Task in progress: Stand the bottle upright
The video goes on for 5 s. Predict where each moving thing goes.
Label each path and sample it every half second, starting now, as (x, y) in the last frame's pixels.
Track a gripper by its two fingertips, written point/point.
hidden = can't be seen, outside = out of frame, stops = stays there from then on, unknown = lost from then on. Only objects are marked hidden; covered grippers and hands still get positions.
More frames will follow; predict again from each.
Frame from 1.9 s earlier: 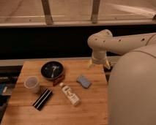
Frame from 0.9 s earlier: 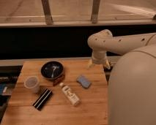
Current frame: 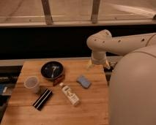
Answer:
robot's right gripper: (89, 70)/(106, 68) (84, 71)/(101, 67) (72, 72)/(88, 66) (59, 77)/(74, 68) (57, 79)/(71, 69) (58, 82)/(71, 72) (58, 86)/(70, 77) (58, 88)/(69, 79) (58, 88)/(70, 79) (58, 89)/(70, 80) (59, 90)/(70, 81)

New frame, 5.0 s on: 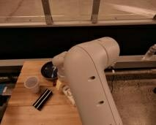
plastic bottle with white label: (70, 94) (70, 94) (70, 94) (70, 94) (70, 94) (70, 94) (71, 91) (71, 87) (71, 82) (71, 80) (71, 78)
robot's right gripper: (59, 90)/(70, 81) (59, 91)/(70, 82) (58, 92)/(69, 83) (58, 92)/(70, 83) (60, 91)/(69, 84) (63, 87)/(66, 85) (64, 83)/(64, 82) (65, 77)/(65, 77) (64, 72)/(65, 72) (64, 70)/(65, 69) (64, 68)/(65, 67)

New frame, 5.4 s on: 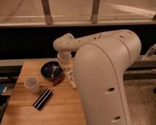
plastic bottle with white label: (71, 77) (70, 74) (69, 72) (69, 72) (70, 71) (71, 70) (72, 69) (71, 68) (71, 67) (70, 66) (73, 66)
robot's right gripper: (64, 68)/(64, 67) (62, 65)/(62, 65) (62, 63)/(62, 62) (62, 63)/(62, 62) (63, 62)/(64, 62) (65, 61)/(66, 60) (64, 60)/(65, 59) (64, 59)/(65, 59) (64, 59)/(65, 59) (64, 58)/(65, 58) (66, 58)/(67, 57)

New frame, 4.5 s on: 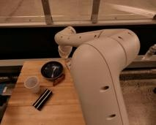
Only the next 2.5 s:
plastic bottle with white label: (70, 66) (73, 66) (71, 66) (69, 65) (69, 65) (68, 64)
robot's right gripper: (64, 58)/(65, 58) (66, 58)/(67, 57) (65, 57)/(65, 56) (63, 56)/(64, 56) (61, 57)/(65, 54) (59, 57)/(67, 52)

